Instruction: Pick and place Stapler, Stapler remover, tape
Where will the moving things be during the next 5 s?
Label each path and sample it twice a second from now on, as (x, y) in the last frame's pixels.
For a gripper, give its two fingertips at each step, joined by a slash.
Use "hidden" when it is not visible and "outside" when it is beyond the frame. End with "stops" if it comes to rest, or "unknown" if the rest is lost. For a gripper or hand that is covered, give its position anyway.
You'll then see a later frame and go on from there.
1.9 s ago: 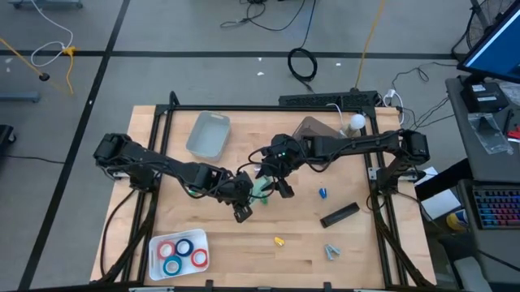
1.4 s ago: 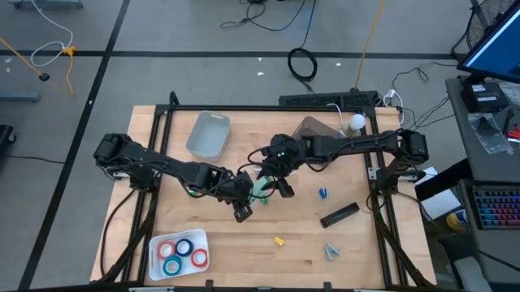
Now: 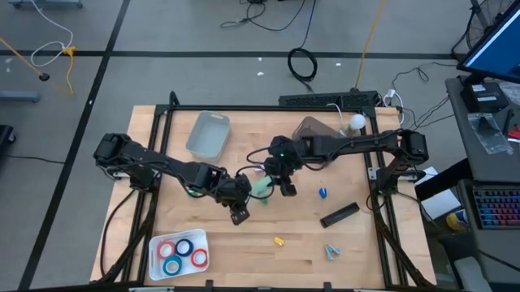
mint green stapler: (261, 187) (275, 152) (308, 125) (314, 135) (317, 133) (317, 135) stops
robot's left gripper: (242, 202)/(246, 209) (238, 197)/(243, 205) (240, 196)/(245, 203) (243, 193)/(248, 201) (251, 195)/(255, 203) (252, 195)/(256, 203) (252, 197)/(256, 205) (253, 198)/(257, 206) (254, 199)/(257, 207) (246, 213)/(249, 221) (253, 218)/(256, 227)
robot's right gripper: (268, 185)/(266, 179) (279, 153)/(280, 147) (310, 130)/(314, 125) (315, 138)/(319, 134) (316, 136)/(320, 132) (318, 141)/(322, 137) (319, 143)/(324, 138) (320, 142)/(324, 137) (319, 140)/(324, 134) (314, 140)/(318, 133) (334, 193)/(330, 185)

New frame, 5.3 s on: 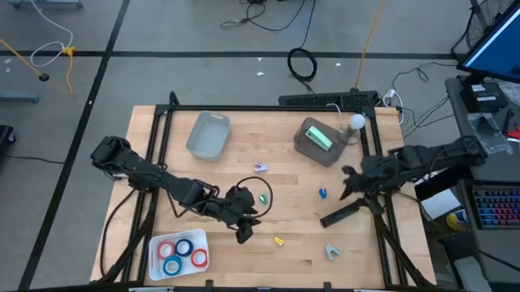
black stapler: (340, 215) (340, 215) (340, 215) (340, 215) (340, 215) (338, 213) (334, 211) (327, 213) (314, 198) (310, 151) (314, 140)
robot's left gripper: (259, 213)/(262, 222) (254, 207)/(255, 216) (237, 196)/(237, 204) (236, 196)/(237, 204) (236, 196)/(236, 205) (237, 195)/(237, 204) (231, 191)/(230, 200) (223, 190)/(222, 198) stops
robot's right gripper: (347, 210)/(341, 202) (350, 220)/(345, 212) (357, 217)/(351, 206) (354, 216)/(347, 202) (355, 218)/(350, 205) (354, 215)/(353, 207) (354, 215)/(353, 208) (354, 221)/(352, 214) (332, 207)/(333, 200) (322, 165)/(326, 159) (324, 150)/(328, 145)

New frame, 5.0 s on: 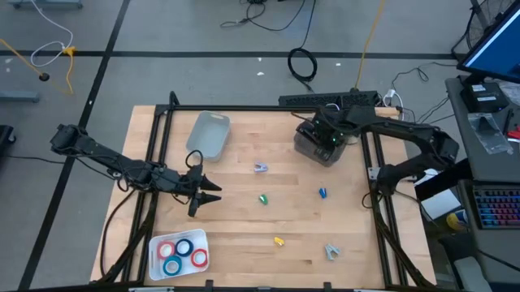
robot's right gripper: (324, 150)/(328, 145) (326, 149)/(329, 145) (328, 155)/(332, 150) (326, 154)/(330, 149) (326, 156)/(329, 151) (328, 159)/(331, 155) (325, 160)/(330, 154) (325, 159)/(330, 153) (325, 158)/(330, 151) (329, 156)/(334, 148) (324, 173)/(330, 167)

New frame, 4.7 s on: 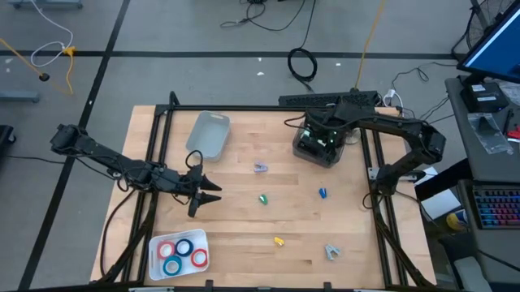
robot's right gripper: (329, 157)/(334, 149) (325, 182)/(332, 175) (324, 186)/(331, 179) (325, 190)/(333, 184) (318, 193)/(325, 188) (319, 194)/(327, 189) (322, 196)/(329, 190) stops

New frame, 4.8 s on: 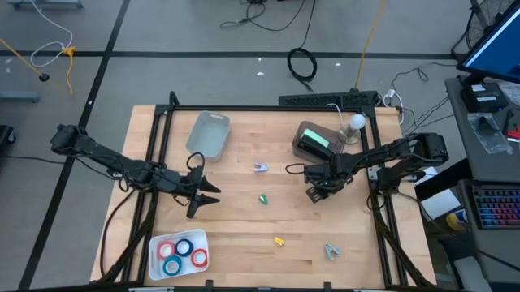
robot's right gripper: (321, 196)/(327, 193) (322, 195)/(325, 194) (309, 169)/(311, 169) (323, 146)/(325, 145) (332, 150)/(334, 149) (331, 153)/(333, 152) (332, 151)/(334, 150) stops

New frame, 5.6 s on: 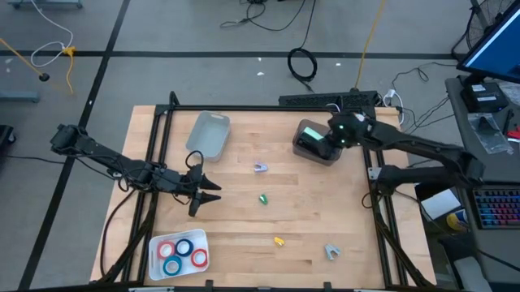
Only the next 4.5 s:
robot's left gripper: (222, 190)/(221, 198) (223, 189)/(222, 197) (224, 187)/(223, 195) (224, 184)/(224, 191) (205, 183)/(209, 189) (189, 187)/(192, 196) (195, 176)/(196, 185) (194, 176)/(195, 185) (181, 178)/(182, 187) (185, 188)/(185, 197)
robot's right gripper: (321, 142)/(323, 141) (326, 139)/(326, 139) (331, 146)/(331, 146) (329, 150)/(329, 150) stops

